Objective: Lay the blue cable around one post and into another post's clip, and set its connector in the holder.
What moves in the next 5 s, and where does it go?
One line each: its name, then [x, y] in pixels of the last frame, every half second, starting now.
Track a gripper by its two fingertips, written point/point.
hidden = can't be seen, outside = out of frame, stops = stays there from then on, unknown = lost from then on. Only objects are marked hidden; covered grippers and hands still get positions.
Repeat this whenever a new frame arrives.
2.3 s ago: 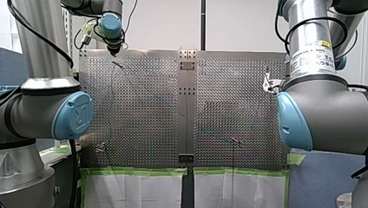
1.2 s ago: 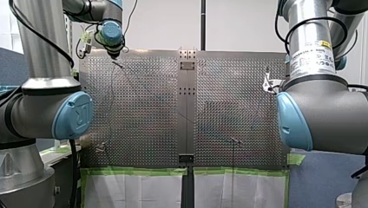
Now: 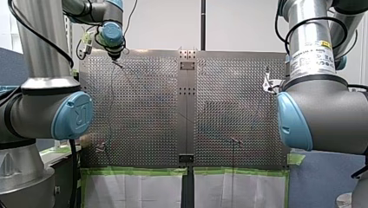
left gripper: [116, 61]/[114, 61] [129, 74]/[127, 74] [139, 89]/[137, 91] [146, 105]/[144, 110] [154, 122]/[152, 130] [164, 129]/[162, 140] [175, 126]/[175, 139] [184, 129]/[186, 142] [179, 121]/[184, 136] [176, 114]/[183, 130] [175, 109]/[184, 126]

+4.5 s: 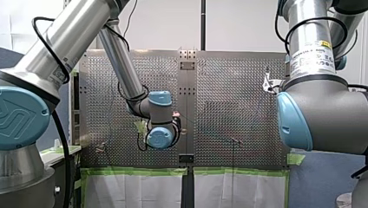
left gripper: [176, 114]/[183, 130] [175, 109]/[184, 126] [172, 122]/[178, 138] stops

